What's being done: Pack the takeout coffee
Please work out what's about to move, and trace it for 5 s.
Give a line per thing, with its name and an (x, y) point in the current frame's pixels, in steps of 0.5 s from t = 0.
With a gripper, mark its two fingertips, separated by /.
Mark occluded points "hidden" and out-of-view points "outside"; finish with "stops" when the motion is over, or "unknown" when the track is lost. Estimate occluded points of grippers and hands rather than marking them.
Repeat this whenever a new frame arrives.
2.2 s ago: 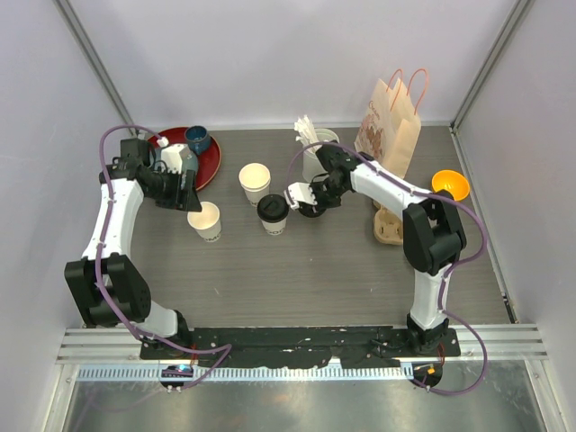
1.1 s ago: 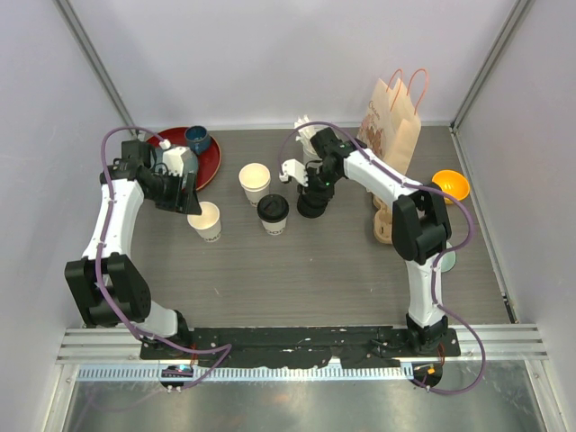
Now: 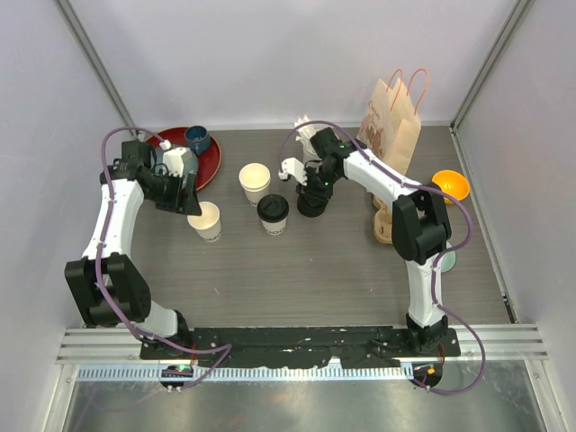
white paper cup: (205, 221) (205, 221) (205, 221) (205, 221) (205, 221) (205, 221) (226, 236) (272, 269) (302, 256) stops
black cup lid: (311, 199) (311, 197) (311, 194) (312, 191) (313, 182) (320, 179) (317, 180) (340, 181) (359, 183) (362, 187) (350, 201)
robot's left gripper: (184, 209)/(201, 212) (184, 209)/(201, 212) (184, 209)/(200, 212) (184, 210)/(200, 213) (178, 209)/(197, 213) (188, 213)/(194, 214) (211, 224)/(212, 224) (267, 256)/(267, 256) (300, 241)/(300, 242) (299, 234)/(303, 242) (276, 202)/(288, 217)
robot's right gripper: (311, 205)/(311, 199) (307, 205)/(308, 197) (308, 202)/(308, 202) (309, 198)/(309, 198) (310, 186)/(310, 186) (316, 181)/(316, 181) (315, 188)/(315, 188) (333, 186)/(333, 186) (355, 184)/(355, 184) (356, 188)/(356, 188) (347, 196)/(347, 196)

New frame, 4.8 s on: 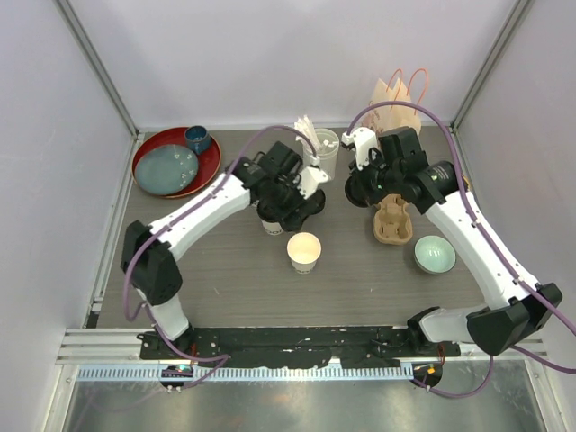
black cup lid: (361, 191) (325, 224) (306, 242) (304, 246) stops
robot's left gripper: (289, 214)/(299, 230) (246, 203)/(261, 216) (245, 207)/(260, 220) (246, 208)/(260, 220) (245, 208)/(260, 220) (247, 210)/(261, 221) (248, 211)/(263, 223) (276, 235)/(284, 242) (286, 234)/(290, 236) (283, 238)/(287, 240) (287, 242)/(290, 243)
robot's right gripper: (355, 193)/(355, 193) (306, 234)/(306, 234) (298, 248)/(298, 248) (297, 251)/(297, 251) (295, 253)/(295, 253) (291, 256)/(291, 256) (294, 252)/(299, 245) (309, 228)/(321, 222) (316, 236)/(323, 234) (320, 240)/(323, 240) (320, 245)/(323, 244)

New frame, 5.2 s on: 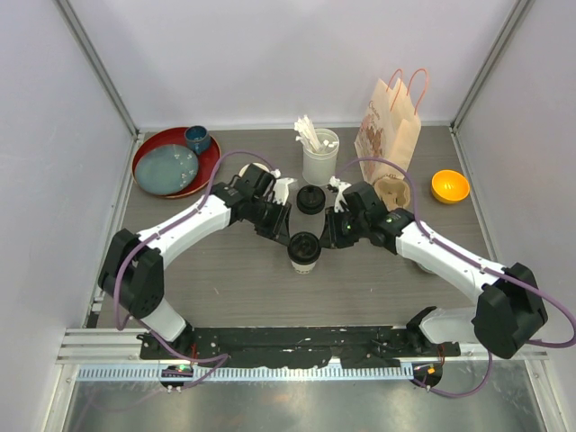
robot's left gripper: (288, 243)/(290, 244) (290, 245)/(290, 245) (290, 247)/(290, 247) (291, 244)/(292, 244) (290, 244)/(292, 244) (289, 241)/(292, 242) (291, 231)/(295, 232) (291, 224)/(296, 226) (290, 236)/(297, 239) (294, 240)/(299, 241) (296, 241)/(300, 242)
robot's right gripper: (319, 245)/(321, 245) (320, 247)/(320, 247) (320, 247)/(321, 247) (321, 242)/(322, 242) (321, 242)/(323, 241) (321, 234)/(325, 233) (323, 229)/(330, 228) (315, 219)/(324, 214) (308, 227)/(315, 222) (310, 228)/(314, 225) (314, 232)/(318, 230)

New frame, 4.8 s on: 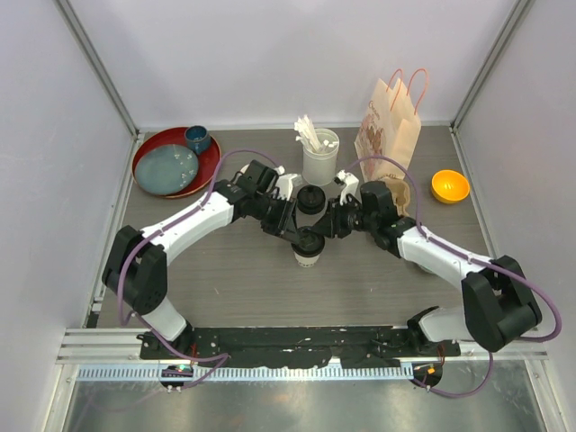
white cup with black lid: hidden hidden (274, 214) (274, 214) (274, 214) (275, 214) (275, 214) (275, 214) (275, 213) (261, 215) (227, 211)
robot's left gripper: (295, 241)/(299, 242) (296, 241)/(300, 242) (295, 238)/(300, 239) (291, 226)/(301, 230) (264, 213)/(268, 229) (268, 206)/(266, 224) (269, 205)/(265, 220) (271, 209)/(269, 218) (272, 215)/(272, 217) (265, 218)/(265, 219) (226, 207)/(226, 207)
robot's right gripper: (313, 231)/(317, 229) (315, 231)/(319, 230) (315, 237)/(322, 235) (317, 231)/(328, 227) (316, 222)/(332, 215) (320, 234)/(335, 227) (321, 238)/(337, 230) (318, 244)/(332, 236) (317, 245)/(330, 237) (317, 245)/(330, 237) (310, 233)/(326, 224)

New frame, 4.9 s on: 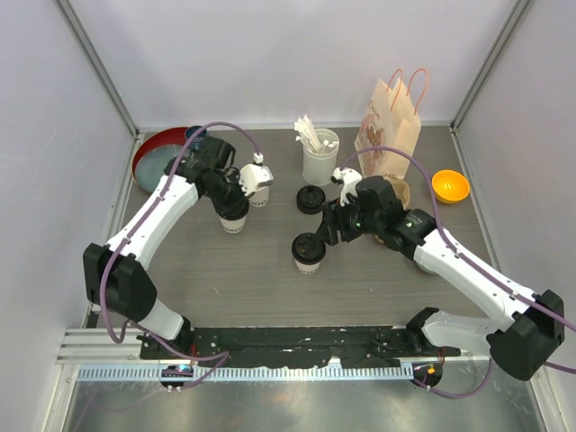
white paper cup: (308, 254) (308, 254) (308, 254) (308, 253) (309, 252) (303, 248) (290, 221) (288, 199) (289, 193) stops
white cup with black lid: (232, 213) (212, 204) (209, 199) stops
black cup lid: (309, 248) (309, 248) (309, 248) (309, 248) (309, 246) (303, 242) (289, 214) (287, 192) (289, 185) stops
robot's left gripper: (237, 212)/(237, 213) (216, 199)/(216, 199) (215, 192)/(216, 193) (210, 193)/(217, 198) (206, 189)/(217, 197) (200, 185)/(215, 196) (197, 189)/(214, 201) (196, 191)/(213, 203) stops
robot's right gripper: (317, 235)/(332, 227) (298, 242)/(312, 233) (292, 246)/(306, 238) (293, 247)/(301, 242) (298, 248)/(301, 246) (294, 245)/(294, 245) (278, 215)/(278, 215) (279, 195)/(279, 195) (273, 198)/(285, 186) (340, 109)/(369, 98) (376, 118)/(401, 113)

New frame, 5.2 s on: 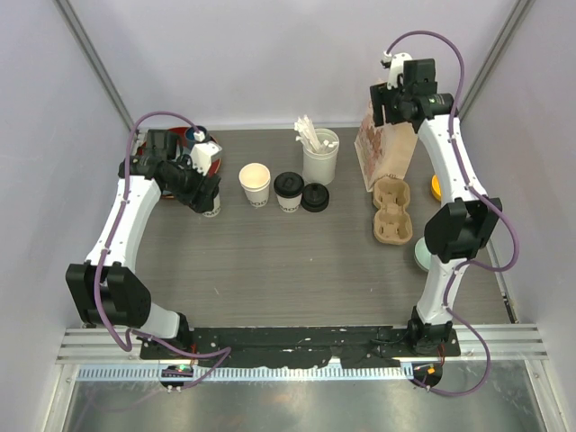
paper bag with orange handles: (388, 133) (384, 131) (390, 71) (285, 216) (257, 248) (248, 260) (236, 244) (234, 245) (233, 250) stops
robot's left gripper: (196, 195)/(213, 208) (196, 196)/(213, 208) (195, 189)/(213, 201) (169, 156)/(197, 168) (202, 194)/(221, 217) (223, 226)/(232, 243) (212, 209)/(212, 209) (205, 208)/(205, 209) (215, 228)/(215, 229) stops
robot's right gripper: (375, 118)/(397, 112) (388, 114)/(388, 114) (395, 78)/(395, 78) (300, 213)/(300, 213) (271, 246)/(271, 246) (264, 255)/(264, 255) (264, 289)/(264, 289) (270, 307)/(264, 290) (278, 305)/(273, 267) (246, 249)/(246, 249) (248, 229)/(248, 229)

